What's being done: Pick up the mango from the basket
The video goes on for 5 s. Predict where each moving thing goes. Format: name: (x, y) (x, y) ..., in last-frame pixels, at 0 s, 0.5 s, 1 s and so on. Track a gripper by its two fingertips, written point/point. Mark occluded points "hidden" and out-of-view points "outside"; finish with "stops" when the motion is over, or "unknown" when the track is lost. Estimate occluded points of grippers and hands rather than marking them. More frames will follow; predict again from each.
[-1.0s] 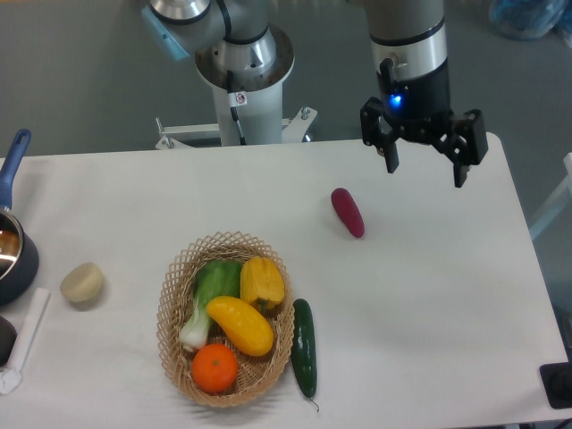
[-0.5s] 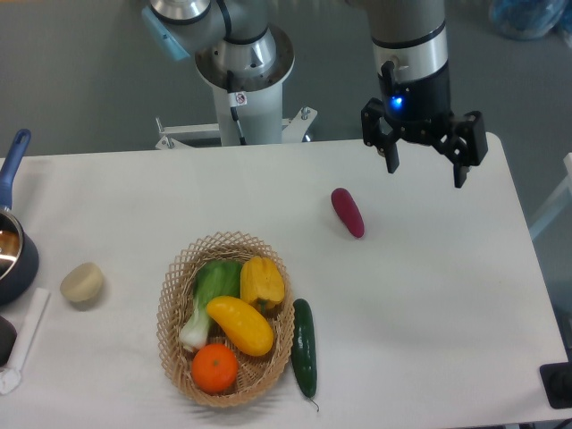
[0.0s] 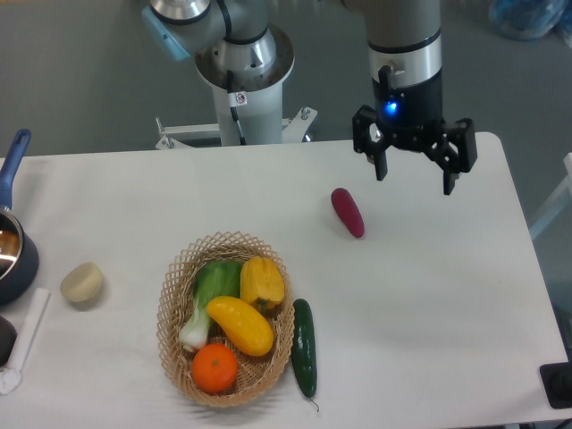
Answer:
gripper: (457, 185)/(395, 172) (428, 202)/(362, 202) (332, 253)/(275, 256) (304, 282)/(253, 295) (285, 305)/(235, 318) (283, 316)/(234, 329) (284, 312)/(237, 329) (287, 314)/(243, 335) (284, 315)/(240, 336) (277, 322)/(238, 339) (268, 327)/(249, 335)

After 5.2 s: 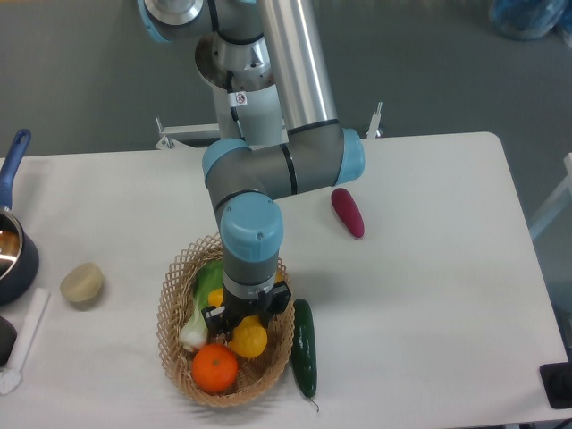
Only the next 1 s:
yellow mango: (240, 323) (265, 323) (345, 315)
gripper: (267, 327)/(250, 334) (292, 322)/(273, 329) (373, 313)/(351, 315)

